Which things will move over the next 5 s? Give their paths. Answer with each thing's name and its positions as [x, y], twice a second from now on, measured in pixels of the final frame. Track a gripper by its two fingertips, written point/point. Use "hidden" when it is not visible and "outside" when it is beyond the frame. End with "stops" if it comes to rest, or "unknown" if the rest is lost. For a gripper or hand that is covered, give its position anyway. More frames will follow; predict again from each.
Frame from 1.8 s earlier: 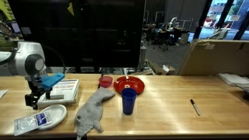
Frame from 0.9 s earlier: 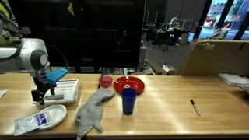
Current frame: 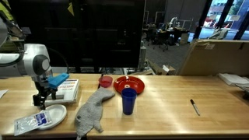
white first aid kit lid: [57, 91] [57, 91] [57, 91] [56, 92] [55, 93] [54, 93] [53, 94] [52, 93] [51, 92] [50, 91] [50, 90]
white paper plate: [51, 117] [51, 117] [51, 117] [50, 118] [49, 119] [49, 120] [48, 121] stops
silver packet with blue label: [32, 122] [32, 122] [32, 122] [31, 123] [31, 124] [30, 125] [29, 126] stops
gripper: [54, 100]/[44, 109] [54, 100]/[45, 109] [54, 100]/[45, 109] [54, 99]/[46, 109] [53, 101]/[48, 108] [51, 104]/[50, 105] [51, 104]/[49, 106] [49, 105]/[47, 107] [49, 104]/[47, 106] [48, 101]/[46, 103] [47, 99]/[46, 101]

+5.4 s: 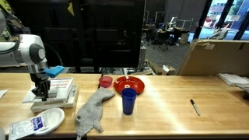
white first aid kit lid: [49, 90] [48, 90] [46, 89] [43, 88] [40, 87] [34, 86] [26, 86] [21, 88] [18, 90] [18, 92] [18, 93]
gripper: [47, 99]/[45, 101] [46, 99]/[45, 101] [45, 98]/[44, 100] [44, 96]/[43, 97] [41, 93]/[41, 94] [38, 91]/[38, 92] [29, 92]/[28, 92] [24, 91]/[24, 91] [20, 94]/[20, 94] [20, 95]/[20, 96] [22, 93]/[22, 95]

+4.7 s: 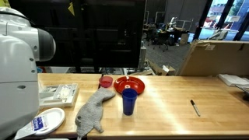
gripper: [21, 94]/[21, 96] [22, 91]/[22, 94] [26, 84]/[21, 88] [35, 87]/[29, 93] [43, 88]/[37, 94] [52, 76]/[45, 81] [51, 76]/[44, 82] [41, 82]/[32, 88] [40, 92]/[30, 98] [55, 101]/[52, 108] [51, 112]/[50, 121]

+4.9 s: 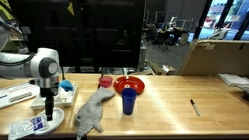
gripper: [51, 112]/[51, 120] [53, 111]/[53, 119] [56, 103]/[57, 110] [53, 103]/[55, 109] [45, 103]/[50, 109] [33, 106]/[39, 110] [23, 112]/[30, 117] [19, 115]/[26, 119] [12, 117]/[19, 122] [14, 123]/[21, 129] [16, 127]/[19, 131]

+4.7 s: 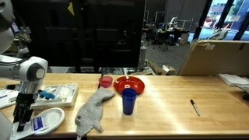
white paper plate: [47, 122] [47, 122] [47, 122] [48, 121] [54, 118] [56, 118] stops
silver packet with blue label: [28, 127] [31, 125] [35, 123] [39, 120] [47, 113] [50, 103] [52, 98] [51, 95] [52, 93] [56, 92] [60, 91]
gripper: [15, 125]/[21, 130] [16, 129]/[19, 131] [18, 129]/[18, 129] [23, 122]/[23, 122] [32, 115]/[32, 115] [38, 106]/[38, 106] [41, 99]/[41, 99] [43, 96]/[43, 96] [43, 93]/[43, 93] [49, 92]/[49, 92] [53, 92]/[53, 92]

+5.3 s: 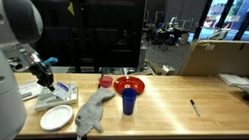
gripper: [54, 91]/[54, 91] [52, 89]/[52, 89] [53, 88]/[53, 88] [54, 89]/[54, 89] [56, 90]/[56, 90] [58, 91]/[58, 91] [55, 94]/[61, 91] [50, 95]/[62, 89] [44, 89]/[57, 88] [42, 88]/[55, 89] [43, 89]/[56, 90]

